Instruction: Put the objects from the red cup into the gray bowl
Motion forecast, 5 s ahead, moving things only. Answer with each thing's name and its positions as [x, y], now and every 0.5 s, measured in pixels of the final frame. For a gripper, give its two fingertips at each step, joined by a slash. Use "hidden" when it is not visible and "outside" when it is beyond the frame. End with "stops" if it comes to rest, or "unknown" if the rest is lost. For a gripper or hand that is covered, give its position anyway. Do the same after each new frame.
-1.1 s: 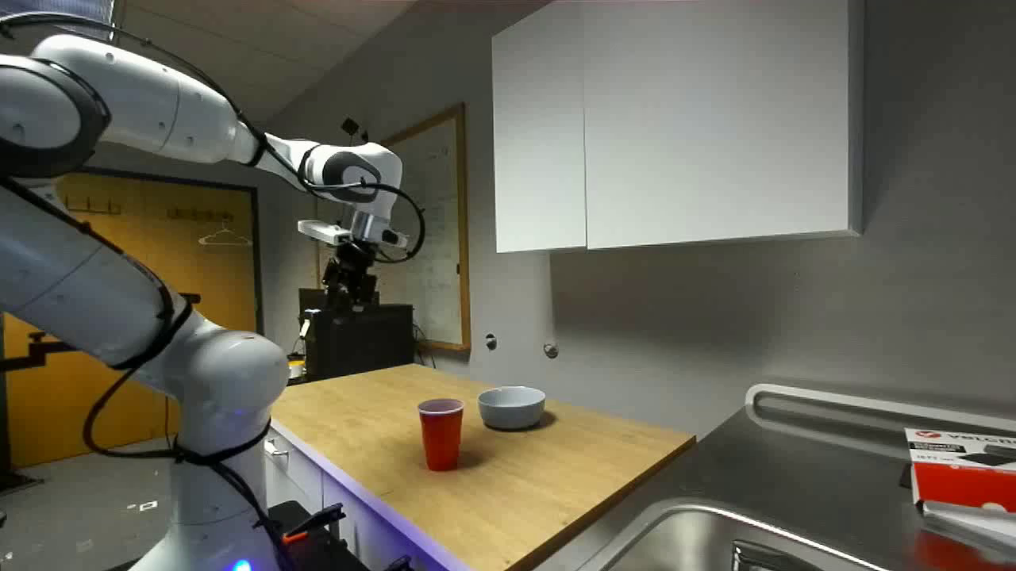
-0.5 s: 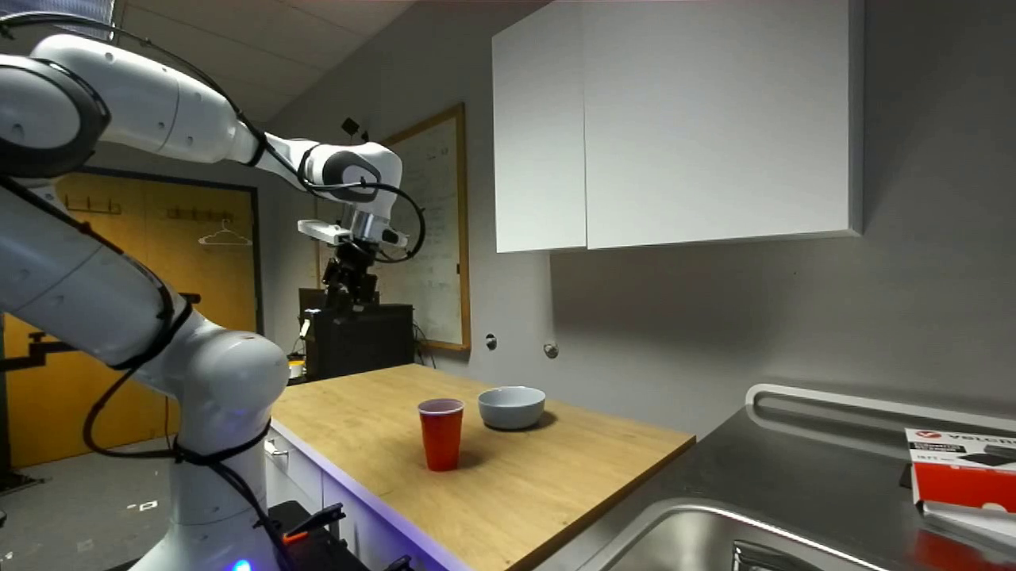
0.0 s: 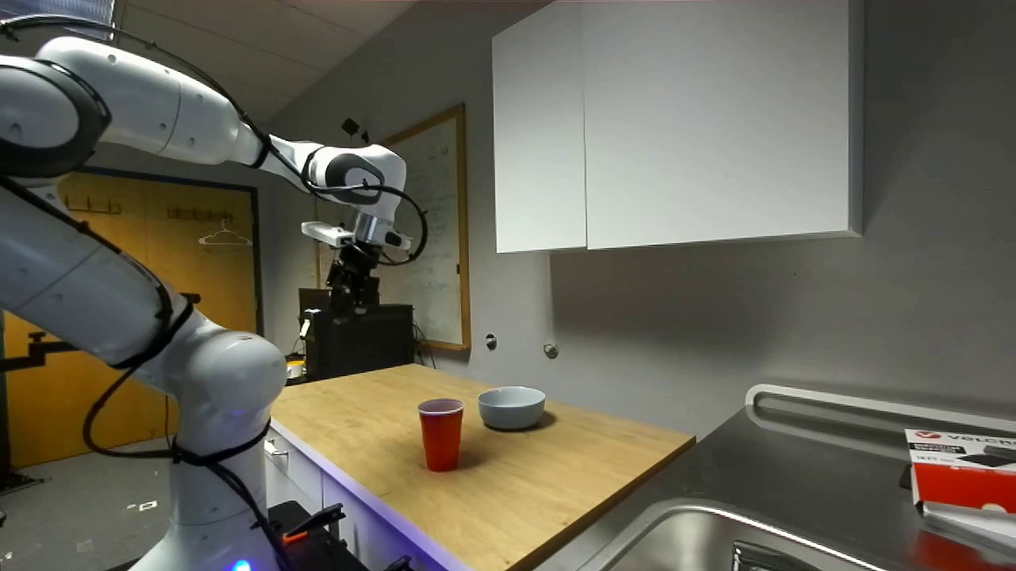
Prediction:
red plastic cup: [441, 433] [441, 433] [441, 433] [441, 433] [441, 433] [441, 433] [441, 433] [441, 433] [444, 433] [458, 425] [460, 399]
gripper: [354, 323]/[333, 310] [365, 343]/[352, 326] [375, 375]/[373, 355] [376, 401]/[386, 379] [395, 405]/[413, 383] [403, 417]/[425, 400] [410, 423]/[433, 409] [429, 423]/[448, 412] [441, 426]/[447, 423] [450, 418]/[452, 418] [454, 383]/[455, 382]

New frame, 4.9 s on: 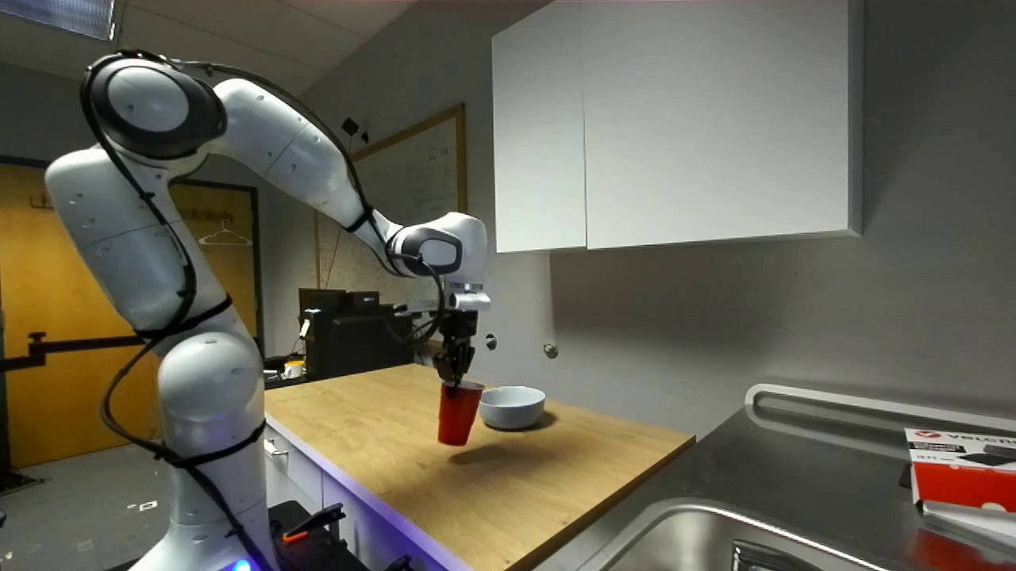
red plastic cup: [459, 412] [463, 363] [479, 345] [510, 343] [530, 347] [530, 353] [521, 357] [516, 347] [525, 337] [532, 328] [533, 320]
gripper: [453, 398]/[454, 398] [459, 343]/[459, 343] [475, 327]/[476, 327] [509, 322]/[510, 322] [526, 327]/[526, 328] [525, 334]/[525, 335] [511, 339]/[510, 341] [501, 331]/[502, 333] [512, 323]/[512, 324] [515, 315]/[515, 316] [514, 308]/[515, 310]

